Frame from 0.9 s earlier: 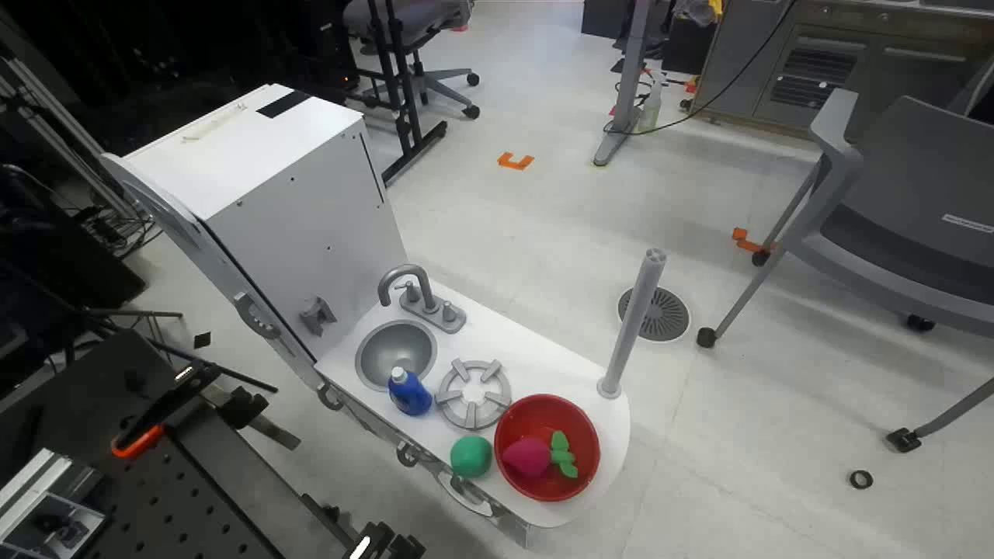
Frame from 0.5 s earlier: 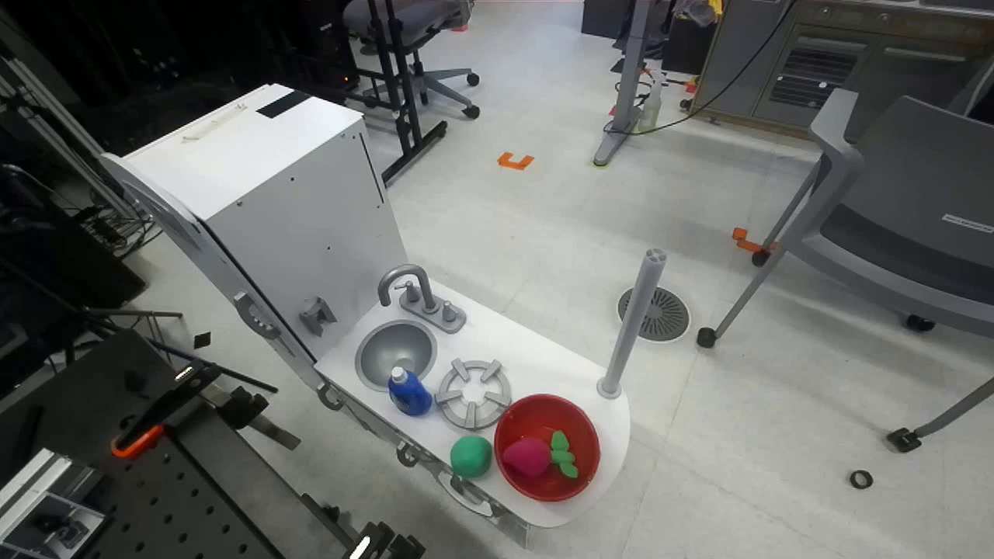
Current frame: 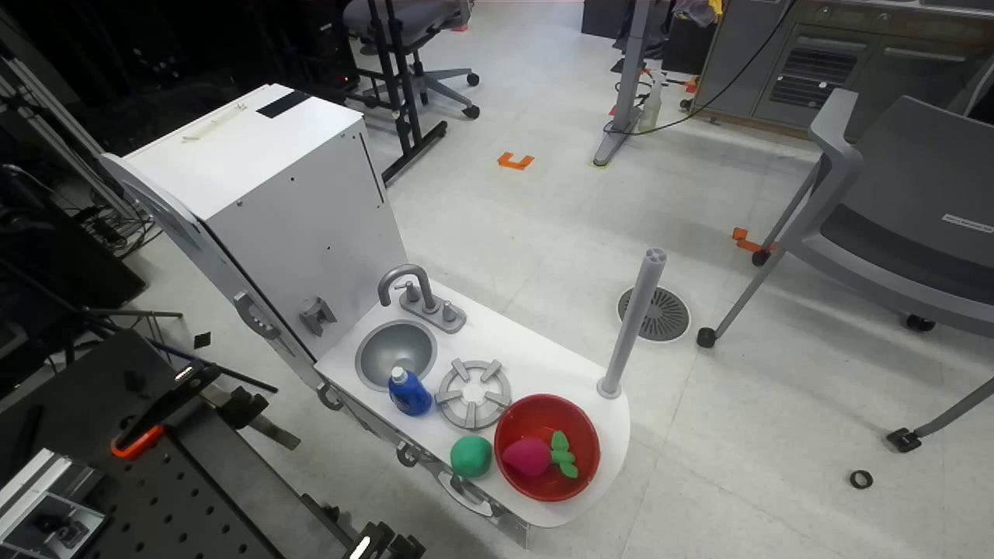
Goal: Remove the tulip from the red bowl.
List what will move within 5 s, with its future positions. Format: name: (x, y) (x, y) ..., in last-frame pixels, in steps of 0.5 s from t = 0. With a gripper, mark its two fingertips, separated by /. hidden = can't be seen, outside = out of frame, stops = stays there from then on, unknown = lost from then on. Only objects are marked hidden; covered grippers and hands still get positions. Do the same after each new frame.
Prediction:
pink plush tulip with green leaves: (537, 457) (537, 457) (537, 457) (537, 457) (537, 457) (537, 457) (537, 457) (537, 457) (542, 457) (527, 430) (504, 395)
gripper: outside outside (347, 163)/(276, 127) (495, 335)/(440, 286) (539, 437)/(500, 384) (533, 445)/(506, 398) (547, 460)/(523, 414) (545, 483)/(527, 435) (546, 483)/(535, 450) (554, 447)/(551, 439) (548, 402)/(545, 396)

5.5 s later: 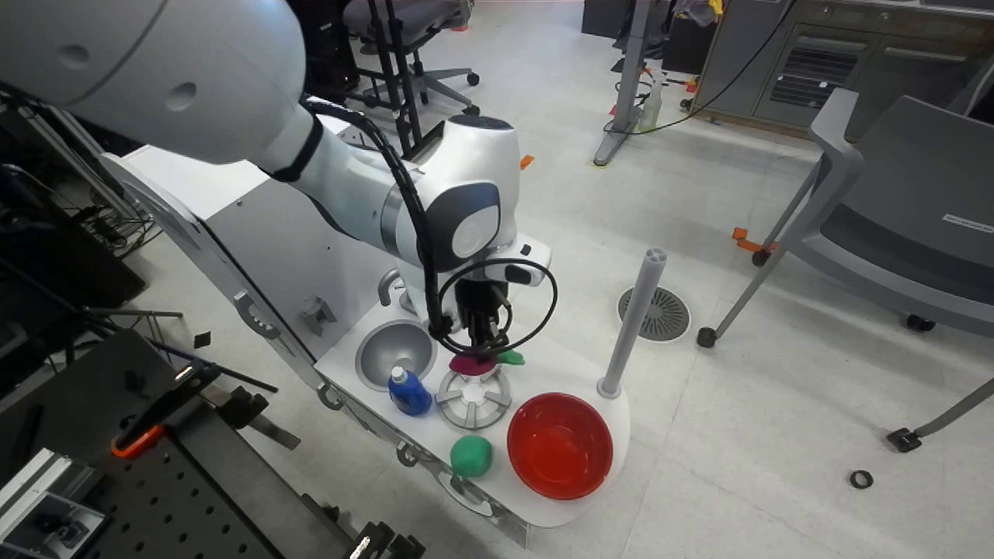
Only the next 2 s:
pink plush tulip with green leaves: (483, 362) (478, 383) (475, 391) (480, 395) (485, 402)
gripper: (483, 362)/(480, 357) (473, 404)/(470, 400) (477, 390)/(473, 386) (484, 397)/(477, 387) (491, 398)/(470, 370)

